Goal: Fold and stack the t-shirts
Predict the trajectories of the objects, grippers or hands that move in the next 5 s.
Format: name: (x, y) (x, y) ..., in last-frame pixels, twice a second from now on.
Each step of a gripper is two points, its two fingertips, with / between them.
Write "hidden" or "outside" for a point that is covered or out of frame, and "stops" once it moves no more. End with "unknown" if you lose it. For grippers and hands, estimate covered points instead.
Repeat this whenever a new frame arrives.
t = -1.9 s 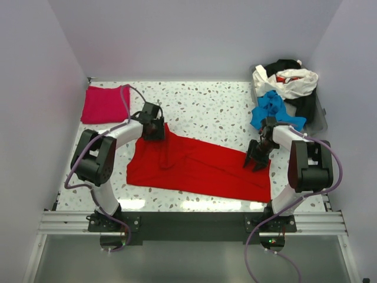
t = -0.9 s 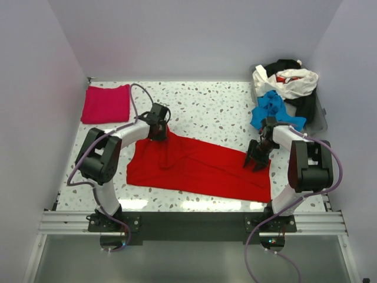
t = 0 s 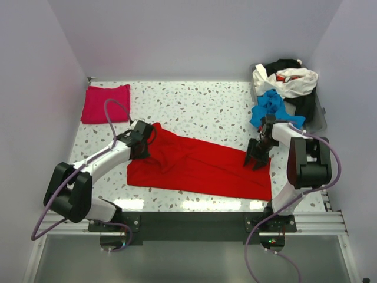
robot's left gripper: (141, 156)/(142, 156) (131, 158)/(144, 155) (139, 150)/(151, 148) (133, 152)/(145, 149) (133, 154)/(145, 151) (132, 158)/(144, 155) (137, 165)/(145, 163) (139, 161)/(145, 159) (141, 161)/(145, 160) stops
robot's right gripper: (245, 166)/(253, 169) (235, 160)/(245, 161) (180, 162)/(190, 159) (158, 172)/(167, 168) (163, 172)/(168, 170) (168, 169)/(168, 169) (170, 169)/(170, 169) (171, 170)/(171, 170) (171, 170)/(171, 170) (171, 170)/(171, 170) (177, 169)/(177, 169)

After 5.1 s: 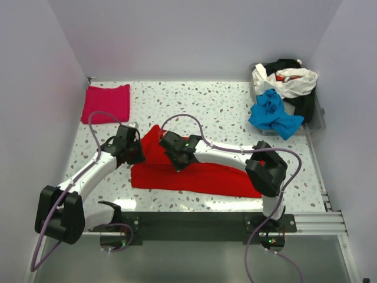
robot's left gripper: (145, 160)/(145, 160) (145, 165)/(145, 165) (141, 171)/(149, 169) (143, 131)/(154, 128) (151, 123)/(157, 122) (152, 126)/(157, 125) (153, 127)/(156, 127) (154, 127)/(155, 127) (153, 127)/(153, 127) (150, 125)/(150, 125) (148, 125)/(149, 124)
robot's right gripper: (179, 168)/(179, 168) (181, 169)/(181, 169) (183, 173)/(185, 172) (195, 162)/(207, 157) (236, 153)/(249, 154) (252, 154)/(263, 158) (267, 155)/(278, 161) (269, 156)/(277, 161) (272, 158)/(272, 158) stops

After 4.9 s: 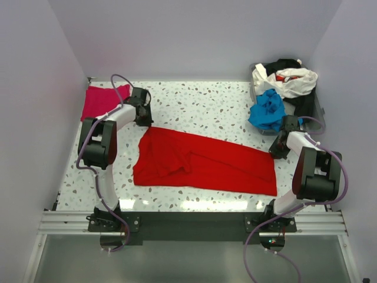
red t-shirt: (199, 162) (202, 161) (202, 161) (202, 161) (203, 155) stops
robot's left gripper: (149, 125)/(150, 125) (141, 124)/(143, 123) (142, 118)/(145, 117) (164, 140)/(168, 139) (166, 128)/(170, 128) (160, 126)/(169, 126) (155, 144)/(163, 144) (158, 151)/(165, 151) (160, 153)/(162, 152) (160, 152)/(160, 152) (155, 152)/(155, 152)
robot's right gripper: (274, 157)/(274, 157) (274, 157)/(274, 157) (275, 157)/(277, 158) (259, 146)/(273, 150) (208, 151)/(218, 152) (185, 150)/(192, 151) (185, 156)/(189, 157) (186, 157)/(188, 157) (186, 156)/(187, 156) (187, 156)/(187, 156) (189, 158)/(189, 158)

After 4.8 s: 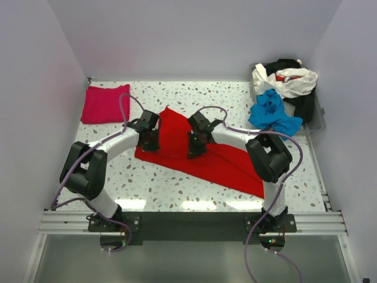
red t-shirt: (201, 153) (201, 153) (201, 153) (201, 149) (201, 145) (199, 141) (192, 138) stops
robot's left gripper: (156, 151)/(156, 151) (149, 153)/(158, 153) (150, 143)/(165, 142) (156, 149)/(170, 147) (158, 127)/(171, 127) (155, 109)/(169, 109) (148, 113)/(163, 112) (150, 115)/(165, 114) (155, 106)/(170, 105) (168, 96)/(183, 99) (164, 86)/(181, 89)
robot's right gripper: (189, 158)/(189, 158) (187, 158)/(193, 158) (204, 143)/(219, 144) (229, 155)/(244, 158) (228, 159)/(243, 162) (217, 170)/(232, 172) (214, 158)/(229, 158) (215, 166)/(229, 166) (210, 171)/(224, 173) (203, 177)/(217, 179) (207, 176)/(224, 177)

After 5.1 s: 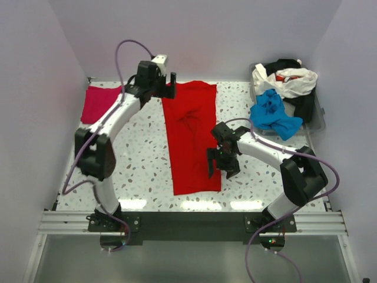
robot's left gripper: (159, 90)/(176, 92) (165, 159)/(181, 162) (165, 172)/(180, 174) (165, 186)/(180, 187) (168, 191)/(180, 192) (174, 193)/(175, 193) (174, 194)/(174, 194) (174, 194)/(174, 194) (174, 194)/(174, 194) (173, 194)/(173, 194) (170, 192)/(170, 192)
robot's right gripper: (209, 178)/(226, 178) (215, 187)/(225, 187) (214, 190)/(220, 190) (213, 191)/(219, 192) (214, 191)/(219, 192) (219, 191)/(221, 191) (223, 190)/(224, 190) (223, 189)/(231, 188) (215, 181)/(224, 182) (220, 189)/(226, 189) (223, 191)/(223, 191)

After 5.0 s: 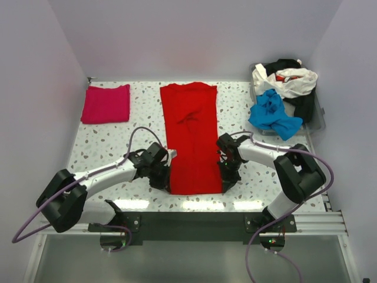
red t-shirt: (192, 137) (190, 132) (191, 125) (191, 120) stops
robot's left gripper: (170, 191)/(170, 191) (172, 175)/(172, 175) (169, 146)/(169, 146) (171, 129)/(171, 129) (170, 125)/(170, 125) (166, 118)/(174, 116) (161, 124)/(174, 120) (163, 147)/(176, 145) (164, 151)/(176, 149) (163, 153)/(174, 151) (166, 151)/(174, 150)
robot's right gripper: (223, 192)/(223, 192) (213, 170)/(213, 170) (211, 141)/(211, 141) (210, 129)/(210, 129) (214, 120)/(214, 120) (209, 114)/(216, 116) (211, 112)/(223, 116) (214, 143)/(226, 147) (215, 148)/(223, 150) (217, 149)/(220, 150) (218, 149)/(218, 149)

